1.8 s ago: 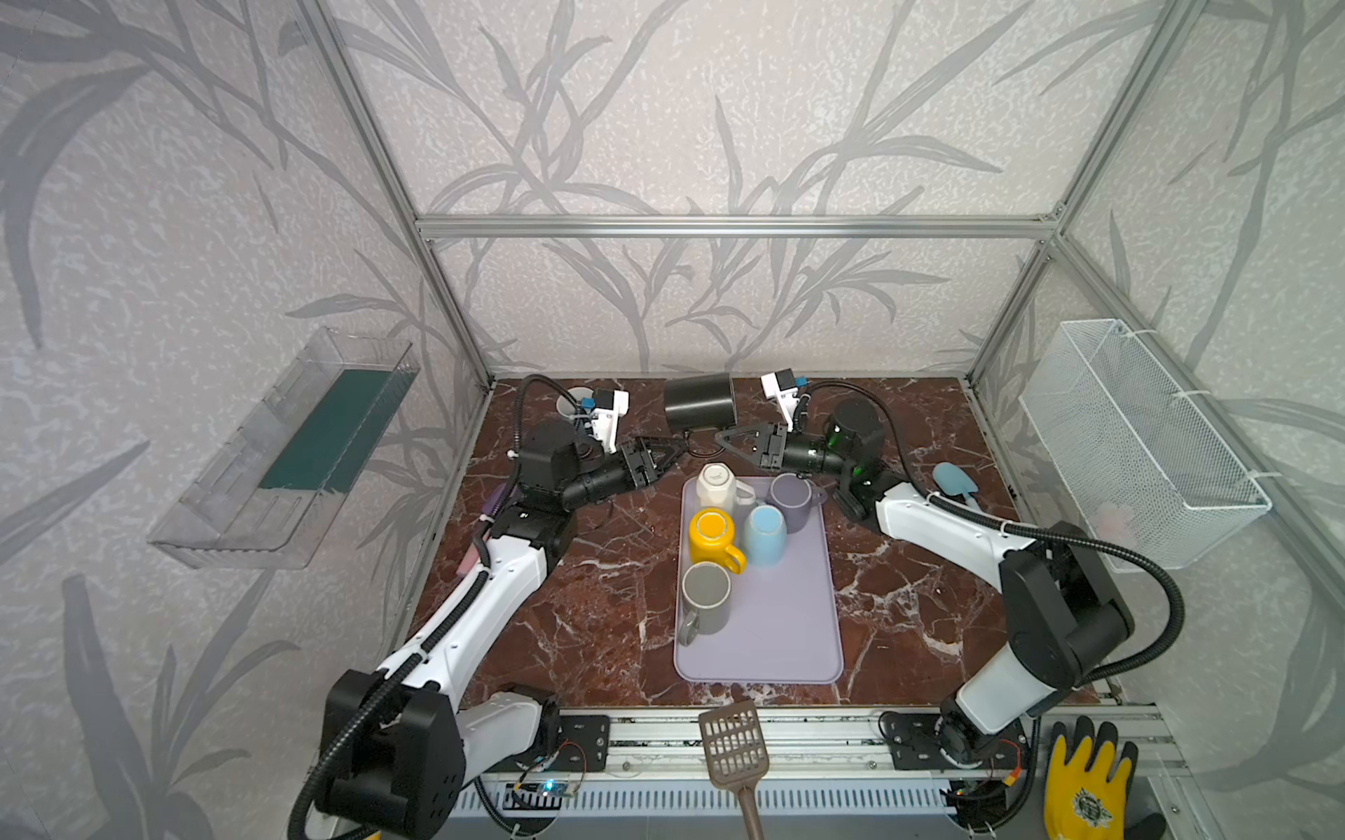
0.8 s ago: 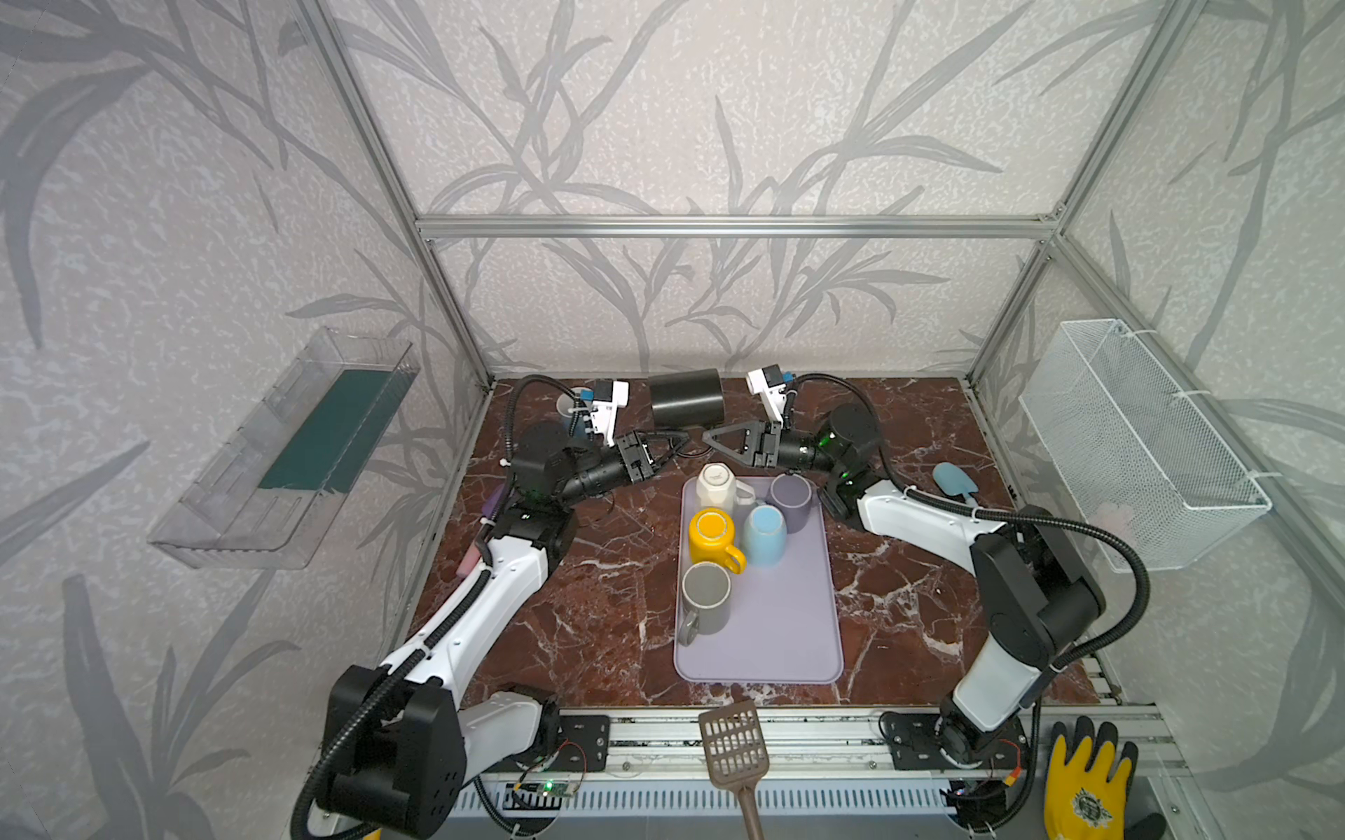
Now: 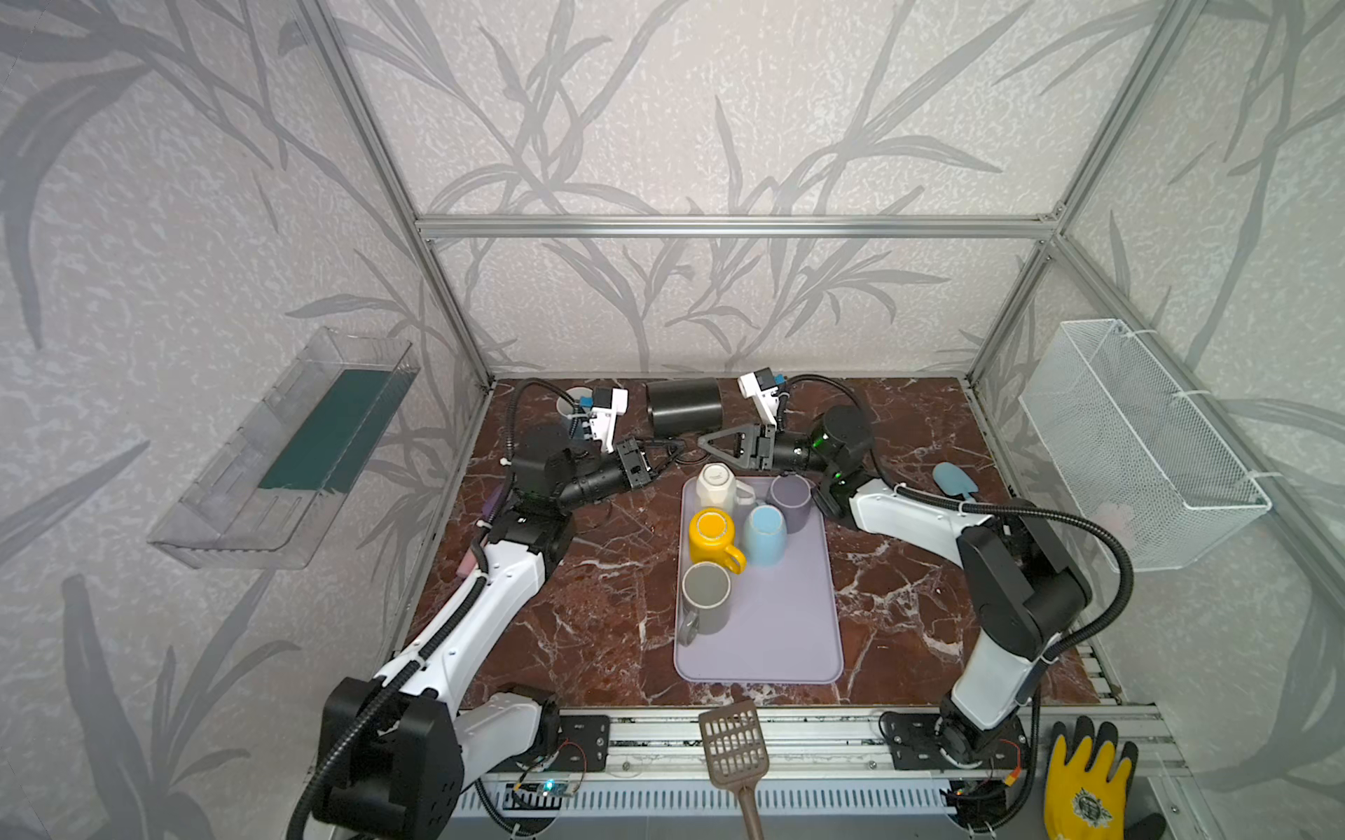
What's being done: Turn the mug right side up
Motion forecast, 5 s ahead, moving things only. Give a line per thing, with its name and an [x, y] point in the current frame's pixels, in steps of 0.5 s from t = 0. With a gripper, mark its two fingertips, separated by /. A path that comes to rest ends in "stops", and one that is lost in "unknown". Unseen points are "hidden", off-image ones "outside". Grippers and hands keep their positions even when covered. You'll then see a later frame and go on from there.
black mug: [683, 412] [683, 421] [672, 429] [655, 434] [642, 430] [631, 425] stops
robot's left gripper: [682, 447]/[685, 445] [681, 456]/[684, 454] [666, 466]/[671, 465] [645, 463]/[651, 462] [631, 455]/[637, 454] [620, 440]/[627, 440] stops
robot's right gripper: [698, 440]/[696, 441] [696, 450]/[695, 451] [719, 482]/[726, 474] [750, 510]/[766, 498] [764, 522]/[784, 510] [773, 526]/[794, 514] [778, 529]/[799, 515] stops

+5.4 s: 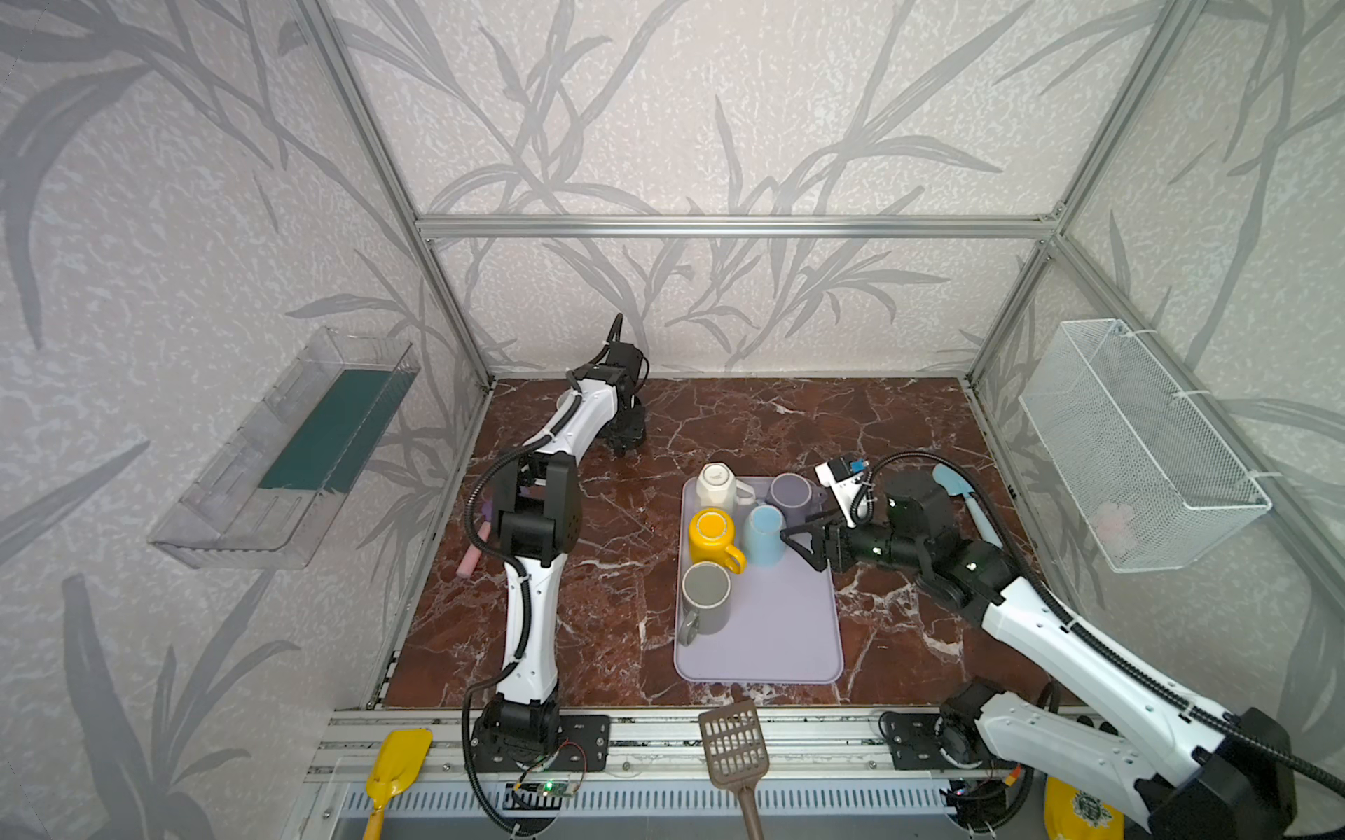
robot's left gripper: [611, 432]/[628, 435] [601, 428]/[637, 434] [600, 417]/[641, 421] [602, 442]/[644, 442] [615, 486]/[658, 484] [615, 494]/[658, 491] [615, 494]/[658, 491] [609, 495]/[653, 492] stops
robot's right gripper: [781, 535]/[804, 522] [783, 535]/[806, 522] [783, 535]/[806, 522] [781, 536]/[804, 523] [769, 549]/[790, 534] [769, 550]/[794, 536] [755, 557]/[773, 542] [733, 554]/[746, 543] [729, 554]/[740, 545] stops

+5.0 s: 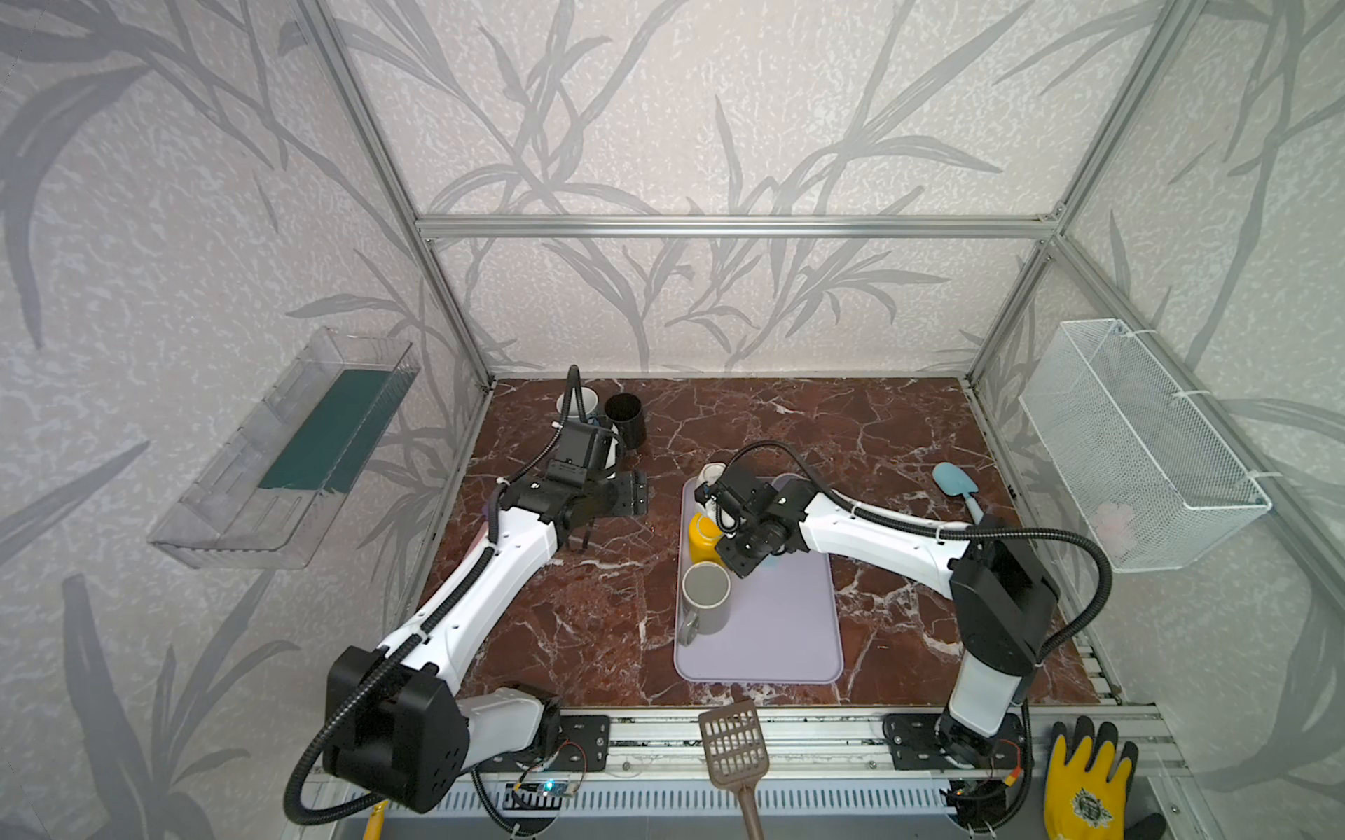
yellow mug: [714, 538] [714, 538] [714, 538] [716, 538] [720, 538] [722, 535] [723, 523] [730, 508] [743, 492] [745, 473] [735, 451]
robot's left gripper: [601, 492]/[646, 490] [601, 492]/[646, 491] [601, 492]/[646, 491] [600, 494]/[645, 493] [600, 495]/[645, 494] [600, 496]/[645, 494] [600, 495]/[645, 493] [608, 494]/[652, 491] [619, 492]/[661, 490] [650, 488]/[686, 485] [681, 480]/[707, 476]
robot's right gripper: [727, 559]/[737, 549] [728, 558]/[736, 550] [727, 557]/[734, 550] [729, 555]/[734, 549] [736, 557]/[742, 550] [737, 551]/[743, 545] [740, 541]/[746, 535] [745, 526]/[751, 521] [759, 510]/[765, 508] [762, 489]/[766, 489] [753, 470]/[756, 471]

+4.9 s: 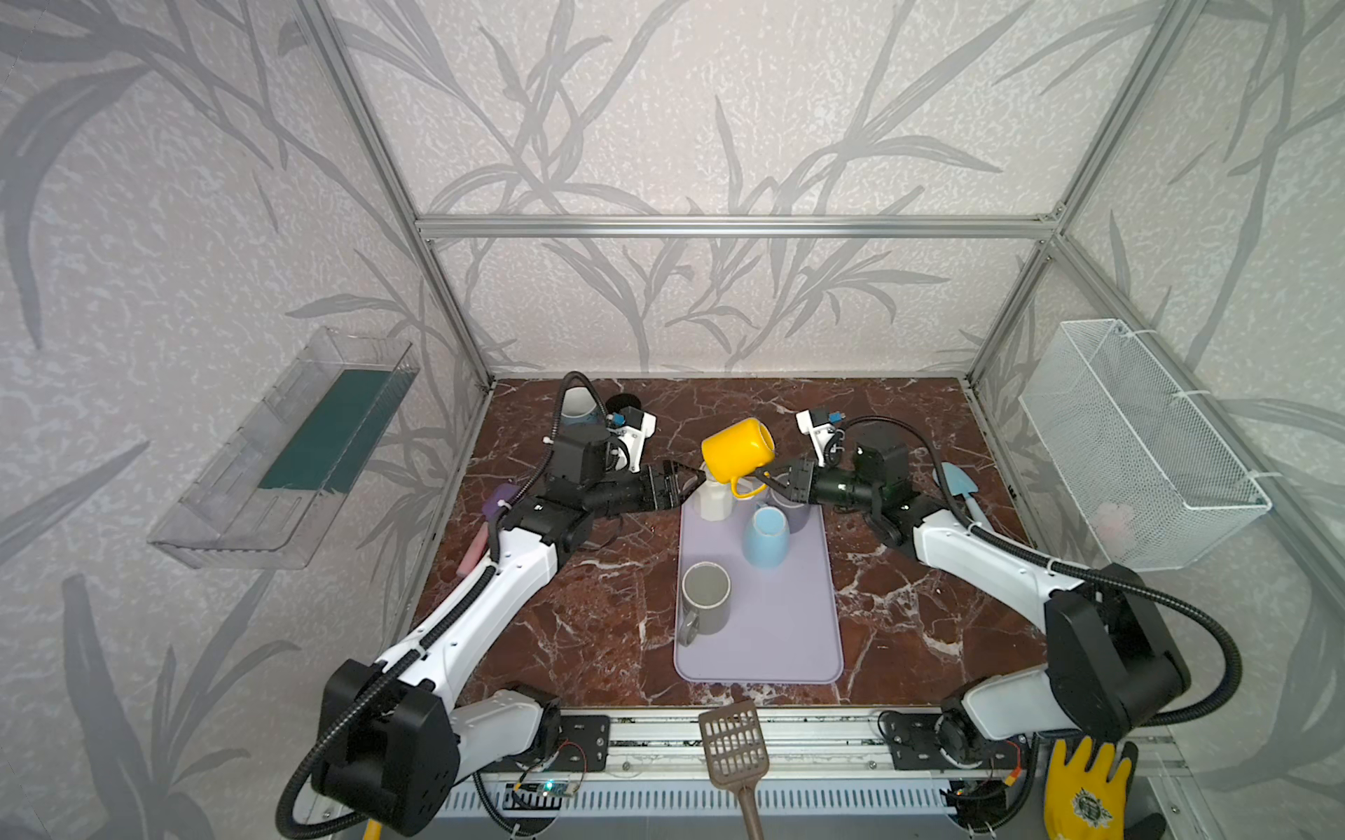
yellow mug: [738, 454] [728, 438] [724, 422] [717, 416] [706, 416] [702, 415] [704, 414] [702, 415] [698, 421] [696, 428] [685, 445]
robot's left gripper: [676, 481]/[704, 477] [694, 470]/[715, 465] [700, 454]/[714, 449] [699, 453]/[712, 448] [698, 455]/[710, 450] [699, 455]/[706, 451] [699, 453]/[702, 451] [699, 452]/[701, 451] [697, 452]/[699, 451] [692, 463]/[695, 462] [678, 478]/[681, 476]
robot's right gripper: [755, 472]/[758, 473] [747, 457]/[748, 458] [745, 445]/[746, 447] [734, 439]/[734, 440] [726, 441]/[725, 442] [723, 441]/[722, 442] [723, 441]/[722, 441] [721, 442]/[720, 442] [714, 452]/[713, 452] [716, 460]/[716, 459] [734, 484]/[736, 484]

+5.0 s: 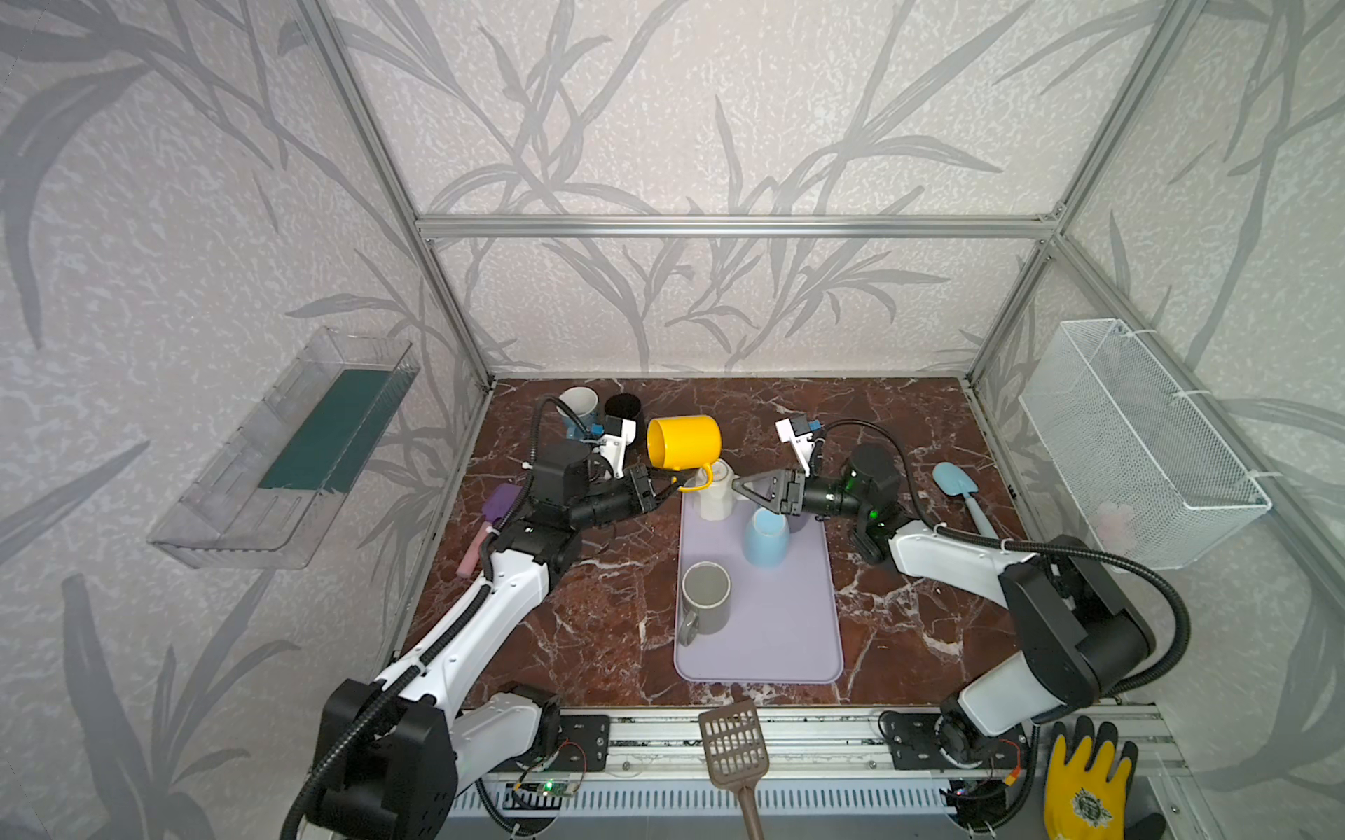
yellow mug: [685, 445] [656, 445] [652, 442] [652, 436] [666, 425] stops
robot's left gripper: [678, 478]/[681, 476] [652, 475]/[656, 474] [640, 467]/[645, 466] [645, 459]/[650, 458] [658, 440]/[664, 440] [666, 433]/[671, 433] [666, 434]/[671, 435] [667, 434]/[672, 436] [666, 435]/[672, 436] [661, 432]/[675, 437] [653, 432]/[680, 440]
robot's right gripper: [734, 484]/[736, 484] [752, 489]/[755, 488] [761, 495]/[766, 493] [766, 494]/[772, 492] [769, 496]/[776, 494] [772, 498]/[779, 495] [772, 498]/[779, 496] [772, 500]/[779, 497] [773, 502]/[781, 500] stops

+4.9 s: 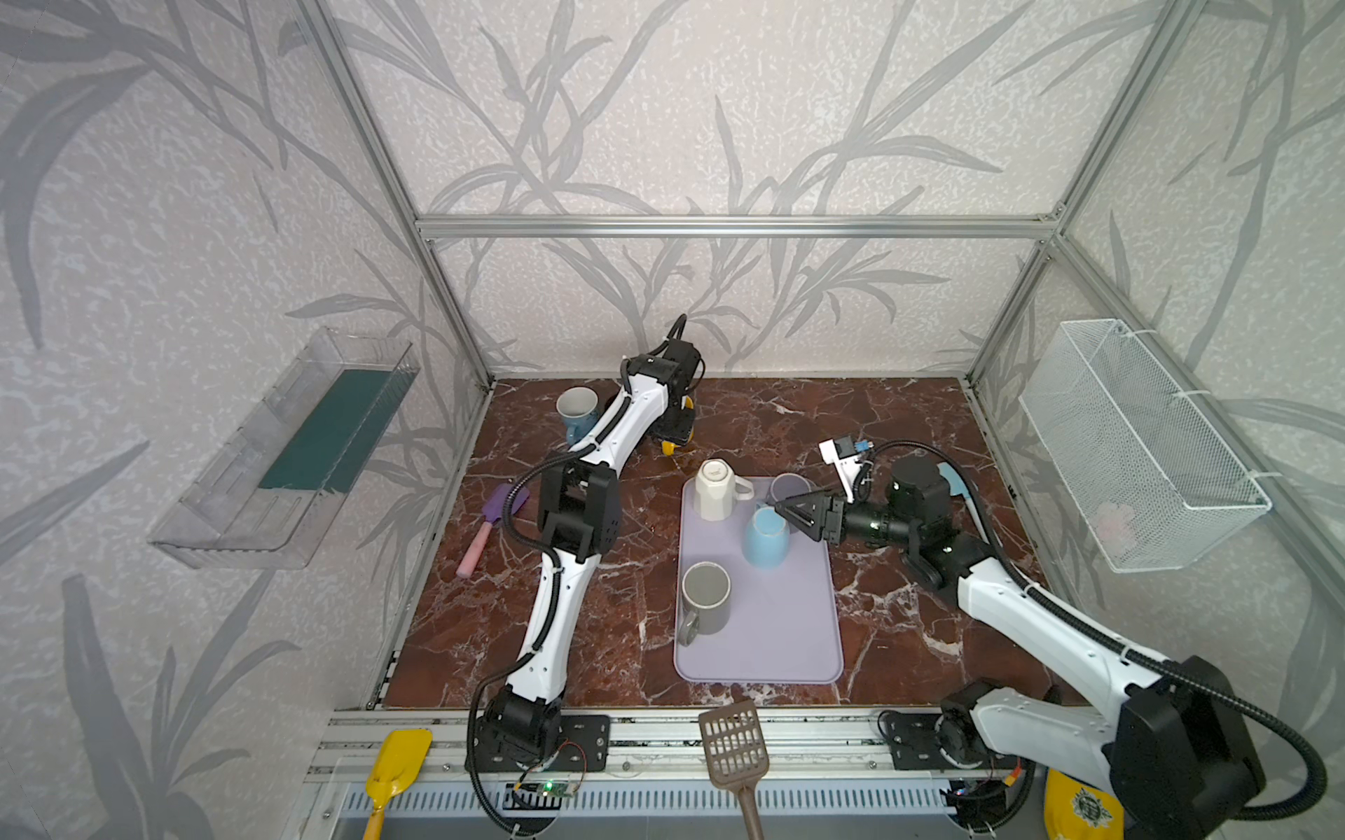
robot's left gripper: [654, 433]/[679, 440] [652, 417]/[683, 426] [652, 444]/[684, 451] [641, 494]/[676, 498] [637, 489]/[672, 492] stops
robot's right gripper: [776, 507]/[785, 503] [782, 521]/[794, 517] [793, 526]/[809, 521] [802, 512]/[822, 507] [812, 482]/[830, 483] [797, 480]/[811, 483] [802, 505]/[815, 509] [793, 530]/[810, 527] [796, 536]/[817, 529] stops

